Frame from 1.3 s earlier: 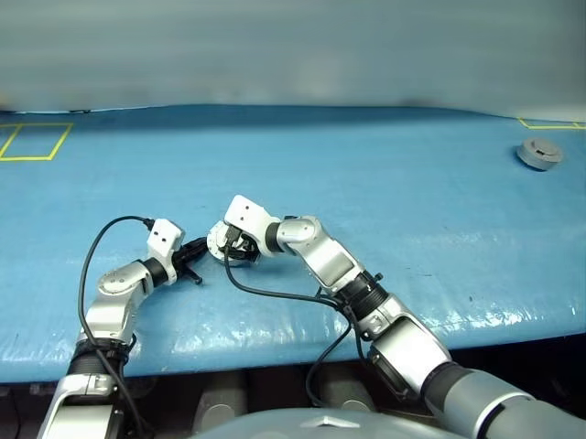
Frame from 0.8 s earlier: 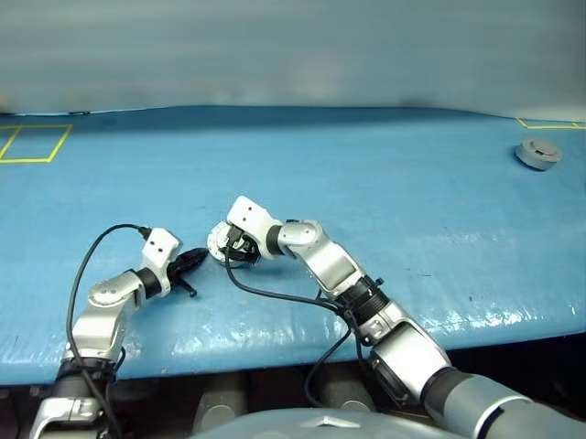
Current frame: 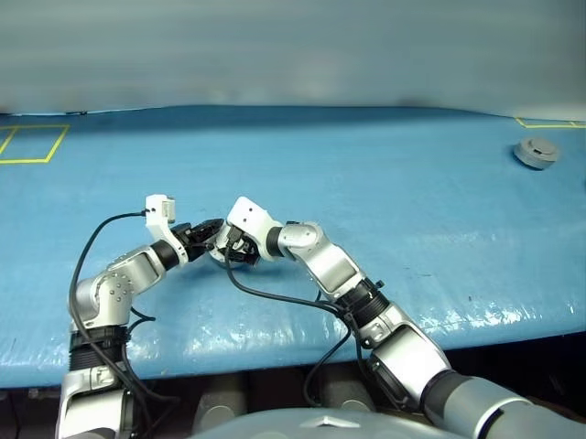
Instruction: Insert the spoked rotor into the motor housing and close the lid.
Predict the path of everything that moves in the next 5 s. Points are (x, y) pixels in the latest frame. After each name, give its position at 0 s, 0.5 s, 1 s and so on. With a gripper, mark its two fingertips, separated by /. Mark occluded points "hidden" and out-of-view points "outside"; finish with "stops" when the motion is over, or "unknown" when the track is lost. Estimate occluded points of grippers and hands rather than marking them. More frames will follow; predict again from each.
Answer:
round grey motor housing with lid: (233, 244) (233, 245) (235, 246) (239, 246) (241, 244) (241, 244) (240, 244) (238, 244) (235, 243) (242, 230) (249, 212)
left gripper: (223, 220)/(216, 243) (223, 229)/(217, 243) (222, 234)/(218, 241) (225, 234)/(221, 241) (226, 232)/(222, 241) (226, 232)/(222, 241) (226, 231)/(221, 241) (224, 231)/(220, 241) (221, 231)/(217, 241) (210, 224)/(207, 232) (202, 219)/(201, 229)
right gripper: (222, 253)/(241, 230) (222, 254)/(242, 232) (225, 256)/(245, 234) (236, 262)/(258, 238) (260, 256)/(279, 243) (270, 241)/(277, 250) (255, 238)/(267, 250) (246, 236)/(261, 252) (247, 240)/(259, 253) (255, 227)/(266, 241) (265, 209)/(273, 225)

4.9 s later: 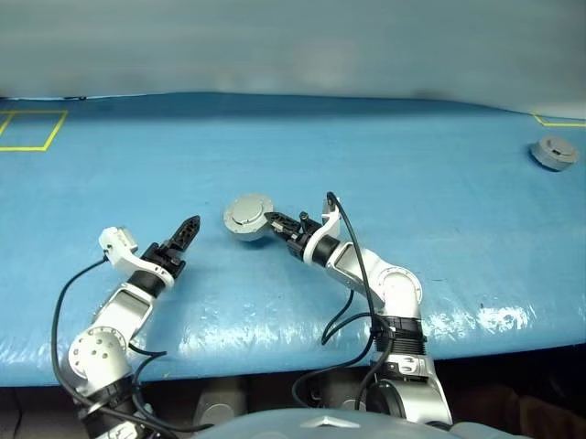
round grey motor housing with lid: (249, 217) (236, 205) (227, 203) (227, 207) (233, 206) (244, 209) (246, 201) (231, 180) (213, 167) (209, 169) (209, 174)
left gripper: (199, 216)/(198, 224) (210, 212)/(213, 229) (214, 206)/(223, 229) (214, 201)/(224, 226) (222, 198)/(231, 223) (237, 204)/(244, 225) (241, 196)/(244, 219) (225, 174)/(229, 198) (209, 160)/(212, 181) (203, 166)/(206, 182) (200, 180)/(203, 190)
right gripper: (264, 214)/(272, 230) (254, 202)/(262, 220) (245, 201)/(255, 220) (245, 206)/(255, 225) (248, 209)/(256, 228) (253, 217)/(261, 234) (255, 209)/(264, 229) (247, 205)/(256, 225) (253, 239)/(274, 237) (261, 263)/(290, 246) (260, 266)/(291, 247)

